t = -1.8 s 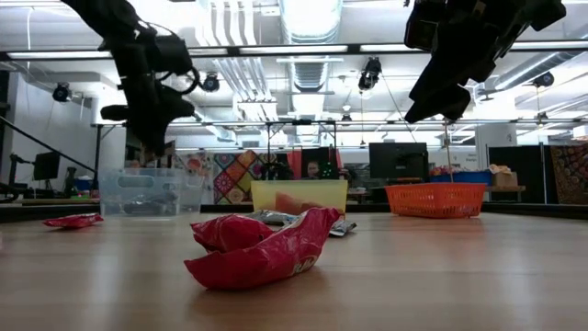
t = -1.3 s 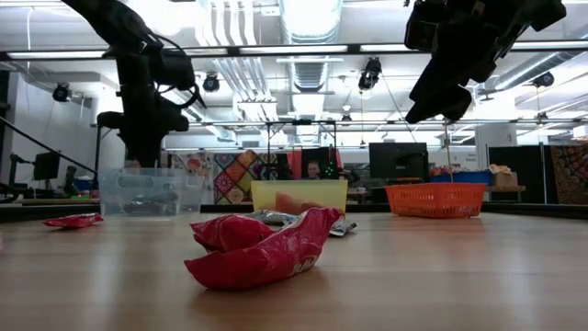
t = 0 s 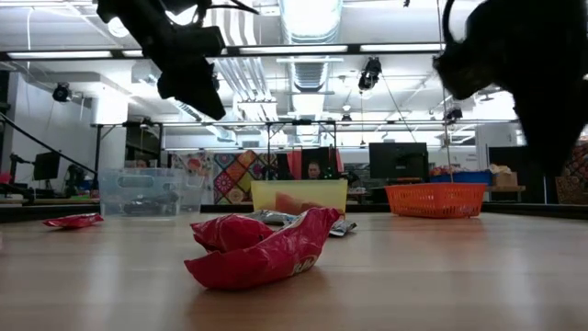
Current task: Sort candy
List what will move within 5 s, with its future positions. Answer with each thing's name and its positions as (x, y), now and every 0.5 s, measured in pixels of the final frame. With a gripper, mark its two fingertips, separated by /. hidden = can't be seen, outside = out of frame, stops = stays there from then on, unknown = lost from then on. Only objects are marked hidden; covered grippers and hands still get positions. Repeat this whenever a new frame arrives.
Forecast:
white and blue Hershey's bar: hidden hidden hidden hidden (537, 137) (436, 143) (423, 178) hidden hidden hidden hidden
robot's left gripper: (220, 117)/(222, 115) (221, 116)/(223, 114) (222, 115)/(225, 113) (229, 109)/(231, 107) (248, 74)/(249, 69) (243, 74)/(244, 68) (244, 85)/(245, 79) (245, 100)/(246, 95) (252, 133)/(251, 131) (265, 186)/(260, 193) (267, 214)/(263, 221)
robot's right gripper: (545, 161)/(555, 173) outside outside outside (508, 137)/(509, 137) (428, 140)/(428, 140) (415, 171)/(418, 170) (407, 163)/(415, 161) (391, 121)/(397, 124) (384, 88)/(385, 97) (386, 83)/(386, 95)

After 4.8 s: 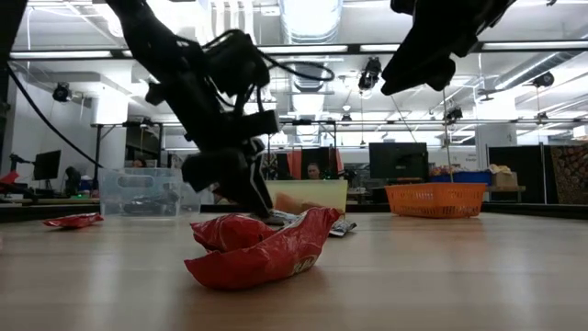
white and blue Hershey's bar: (274, 218) (276, 219) (303, 184) (314, 165) (318, 154) (334, 150) (383, 153) (414, 166) (421, 175) hidden hidden
robot's left gripper: (269, 207)/(265, 215) (266, 216)/(263, 221) (287, 194)/(287, 194) (307, 161)/(307, 160) (312, 150)/(312, 150) (313, 146)/(311, 138) (270, 136)/(270, 130) (254, 140)/(256, 132) (252, 147)/(254, 140) (230, 164)/(235, 156) (131, 193)/(141, 193)
robot's right gripper: (386, 80)/(385, 92) (384, 89)/(383, 102) (370, 130)/(368, 134) (348, 153)/(346, 152) (342, 147)/(340, 146) (342, 134)/(342, 134) (388, 134)/(389, 134) (424, 160)/(425, 160) (425, 173)/(431, 171) (421, 172)/(435, 168) (420, 172)/(434, 169)

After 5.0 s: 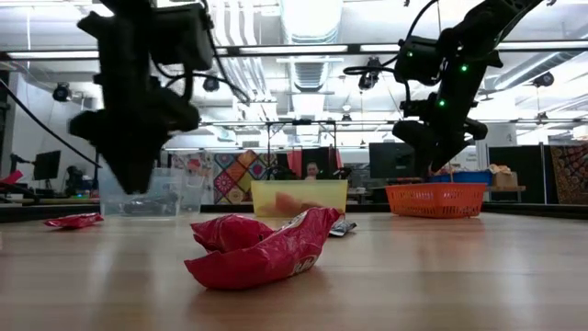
red KitKat bar: (73, 221) (73, 221) (68, 222) (80, 218) (152, 189) (289, 135) (310, 168) (305, 187) (301, 202) stops
robot's left gripper: (131, 193)/(141, 193) (78, 196)/(88, 200) (64, 215)/(83, 226) (77, 222)/(82, 225) (169, 191)/(169, 191) (294, 124)/(294, 124) (316, 165)/(316, 165) (314, 179)/(314, 179) (306, 174)/(305, 177) (299, 97)/(297, 93) (263, 75)/(263, 68)
robot's right gripper: (420, 172)/(434, 169) (418, 173)/(432, 170) (416, 173)/(430, 172) (413, 172)/(427, 171) (414, 173)/(427, 171) (414, 173)/(427, 171) (413, 172)/(426, 171) (413, 172)/(426, 171) (412, 170)/(425, 169) (409, 132)/(415, 139) (414, 135)/(403, 138)

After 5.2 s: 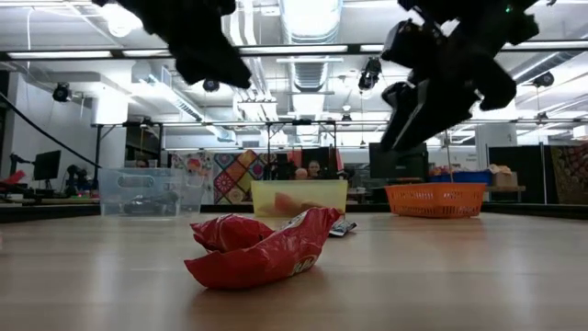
brown Hershey's bar: (334, 227) (334, 227) (333, 227) (327, 218) (316, 175) (302, 142) (275, 142) (248, 143) (218, 156) (187, 177) (156, 198)
robot's left gripper: (248, 84)/(248, 77) (234, 99)/(237, 92) (238, 94)/(242, 88) (244, 97)/(248, 91) (270, 104)/(269, 101) (275, 130)/(269, 128) (283, 112)/(276, 105) (266, 127)/(265, 126) (175, 137)/(176, 137) (154, 167)/(156, 168) (156, 165)/(161, 168)
robot's right gripper: (396, 149)/(383, 149) (363, 190)/(349, 185) (353, 221)/(339, 213) (330, 237)/(323, 231) (321, 206)/(321, 206) (323, 155)/(323, 155) (303, 128)/(303, 129) (299, 122)/(297, 140) (296, 141)/(299, 165) stops

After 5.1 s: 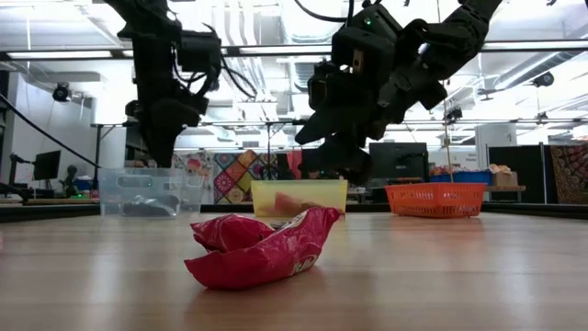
red KitKat bar: hidden hidden hidden hidden hidden hidden (84, 204) (171, 173) (248, 147) (274, 140) (274, 140)
robot's left gripper: (160, 164)/(165, 167) (161, 157)/(160, 158) (145, 129)/(133, 120) (83, 135)/(52, 122) outside outside outside (190, 164)/(187, 165) (248, 150)/(247, 152) (269, 141)/(269, 142) (269, 142)/(268, 143)
robot's right gripper: (300, 142)/(301, 166) (323, 150)/(323, 176) (381, 153)/(379, 175) (398, 145)/(392, 169) (400, 146)/(394, 170) (399, 145)/(394, 170) (397, 144)/(392, 169) (318, 101)/(313, 124) (287, 117)/(287, 133) (285, 123)/(287, 135) (287, 130)/(287, 132)

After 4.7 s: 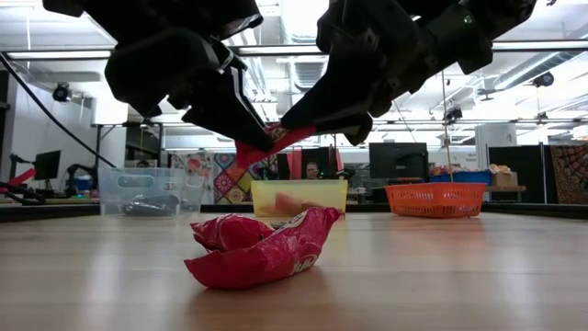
red KitKat bar: (274, 141) (275, 140) (291, 134) (285, 135) (283, 190) (283, 206) stops
robot's left gripper: (269, 141)/(269, 142) (269, 141)/(268, 142) (283, 139)/(284, 140) (281, 139)/(282, 139) (277, 142)/(284, 141) (293, 113)/(299, 108) (285, 68)/(289, 62) (279, 51)/(282, 44) (285, 47)/(288, 40) (301, 57)/(304, 51) (315, 22)/(314, 11)
robot's right gripper: (286, 127)/(287, 133) (291, 125)/(292, 131) (343, 90)/(343, 104) (355, 100)/(356, 110) (355, 105)/(356, 115) (396, 141)/(398, 149) (560, 169)/(545, 176) outside outside outside (399, 22)/(398, 22)

